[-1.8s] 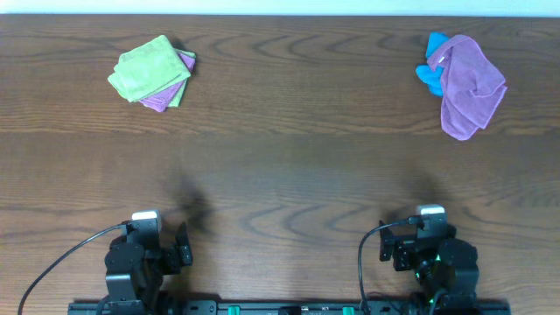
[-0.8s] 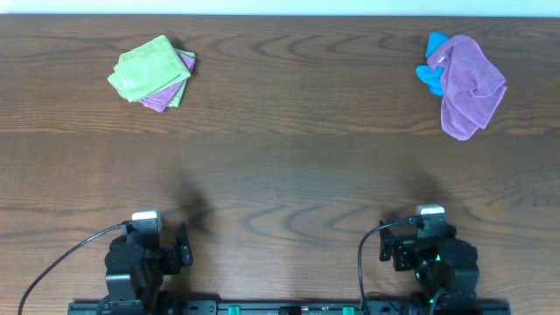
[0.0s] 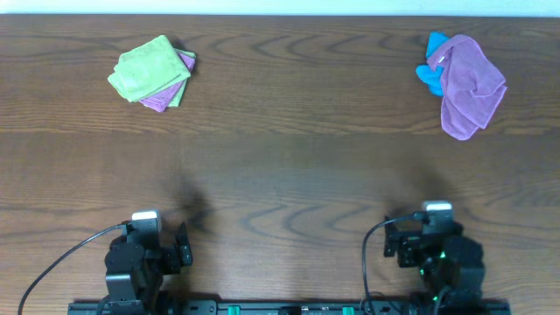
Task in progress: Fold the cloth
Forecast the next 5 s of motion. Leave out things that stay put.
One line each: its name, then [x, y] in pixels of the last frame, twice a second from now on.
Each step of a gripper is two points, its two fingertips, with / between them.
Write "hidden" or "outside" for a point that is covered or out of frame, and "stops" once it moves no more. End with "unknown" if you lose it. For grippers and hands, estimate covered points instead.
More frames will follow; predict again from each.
purple cloth: [469, 86] [469, 86] [469, 86] [469, 86] [469, 86] [469, 86] [468, 86] [460, 99] [412, 128] [331, 159] [313, 149]
robot's right gripper: [387, 218]/[432, 215] [433, 154]/[487, 164] [473, 88]/[521, 103] [474, 75]/[518, 91] [467, 73]/[503, 89] [469, 83]/[485, 91] [476, 89]/[476, 89] [501, 66]/[501, 66] [423, 86]/[423, 86] [338, 144]/[338, 144] [303, 121]/[303, 121]

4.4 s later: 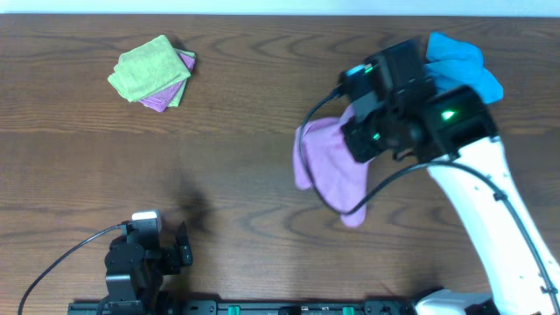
purple cloth: [335, 161] [317, 151] [299, 142] [284, 134] stops
robot's left gripper: [139, 231]/[183, 226] [139, 231]/[183, 226] [139, 231]/[183, 225] [143, 226]/[185, 222] [159, 209]/[198, 203] [178, 168]/[214, 156] [206, 169]/[233, 148] [218, 158]/[244, 139] [214, 156]/[241, 137] [213, 157]/[240, 138] [233, 156]/[260, 140]
robot's right gripper: [349, 135]/[349, 135] [316, 132]/[316, 132] [289, 112]/[326, 89] [323, 107]/[364, 100] [340, 150]/[368, 157] [333, 174]/[356, 183] [335, 167]/[352, 179] [325, 163]/[342, 174] [323, 162]/[336, 172] [332, 166]/[332, 166] [331, 165]/[331, 165]

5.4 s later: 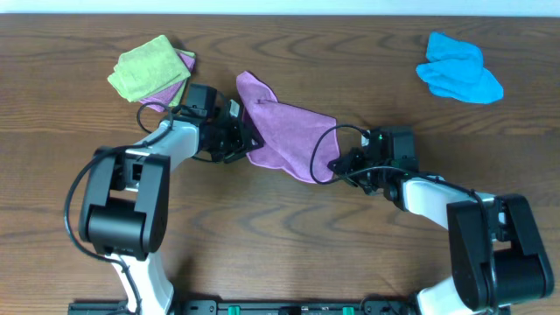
purple cloth: [287, 135] [287, 134] [293, 116] [299, 87] [304, 58] [299, 79] [294, 100] [293, 125] [299, 148] [301, 146] [303, 137]
robot's left gripper: [253, 151]/[261, 147] [258, 149]/[259, 149] [255, 108]/[255, 108] [251, 62]/[251, 62] [242, 23]/[243, 23] [240, 63]/[240, 63] [237, 123]/[237, 123] [242, 171]/[242, 171] [243, 205]/[244, 205] [246, 170]/[247, 170] [247, 132]/[247, 131]
robot's right gripper: [329, 165]/[329, 165] [330, 162]/[330, 162] [342, 130]/[342, 130] [366, 79]/[366, 79] [364, 37]/[364, 37] [359, 66]/[359, 66] [356, 115]/[356, 115] [355, 154]/[355, 154] [358, 203]/[358, 203] [361, 167]/[361, 167] [366, 137]/[366, 137]

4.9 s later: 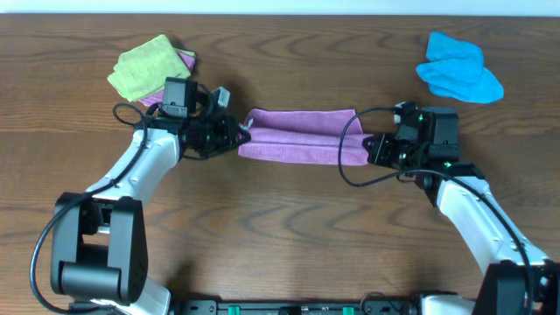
robot's left gripper: [247, 137]/[248, 136] [242, 122]/[243, 121] [241, 112]/[241, 112] [238, 111]/[238, 111] [231, 119]/[240, 113] [223, 113]/[237, 104] [246, 101]/[246, 101] [248, 123]/[249, 122] stops
robot's right gripper: [366, 141]/[366, 141] [365, 132]/[365, 132] [360, 115]/[360, 115] [355, 115]/[355, 115] [350, 115]/[366, 120] [352, 111]/[378, 119] [356, 120]/[384, 137] [352, 144]/[371, 165] [347, 136]/[364, 157] [342, 128]/[352, 141] [348, 132]/[348, 132]

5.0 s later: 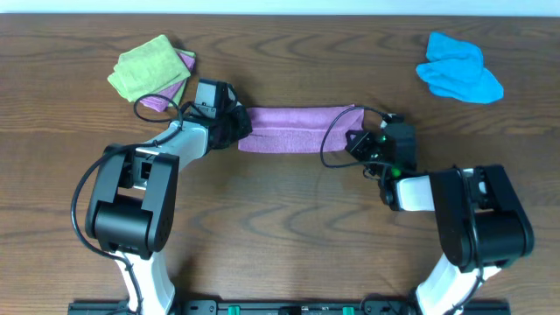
purple cloth: [301, 129] [303, 125] [290, 125] [278, 125] [271, 127] [264, 127] [261, 127] [258, 125] [249, 123] stops
robot's left gripper: [249, 126]/[250, 126] [250, 126]/[250, 126] [250, 126]/[250, 126] [251, 127]/[252, 126] [251, 122]/[252, 122] [250, 128]/[251, 128] [220, 116]/[220, 115] [214, 124]/[214, 124] [214, 126]/[215, 126] [208, 127]/[208, 127] [183, 128]/[194, 122]
robot's right gripper: [348, 132]/[348, 132] [346, 118]/[346, 118] [317, 110]/[317, 110] [285, 116]/[285, 116] [268, 123]/[268, 123] [255, 121]/[255, 121] [255, 122]/[255, 122] [249, 115]/[249, 115] [238, 122]/[238, 122] [212, 129]/[232, 124] [225, 132]/[251, 128]

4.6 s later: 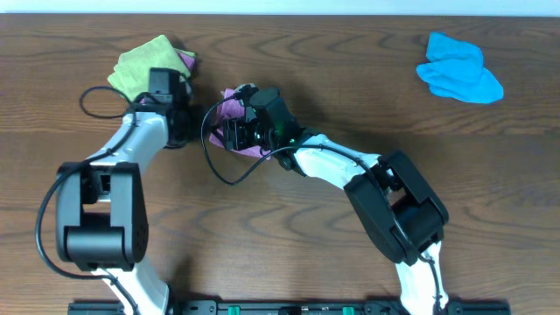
robot's left gripper: [201, 127]/[202, 127] [181, 127]/[196, 120] [185, 120]/[205, 110] [203, 121]/[225, 111] [163, 124]/[183, 110] [154, 128]/[174, 112] stops
robot's right gripper: [212, 130]/[231, 125] [233, 125]/[260, 122] [261, 111]/[294, 106] [285, 106]/[320, 93] [238, 133]/[263, 122] [226, 127]/[249, 118] [222, 126]/[240, 119] [226, 127]/[228, 126] [224, 127]/[231, 124] [224, 127]/[224, 127] [216, 129]/[216, 129]

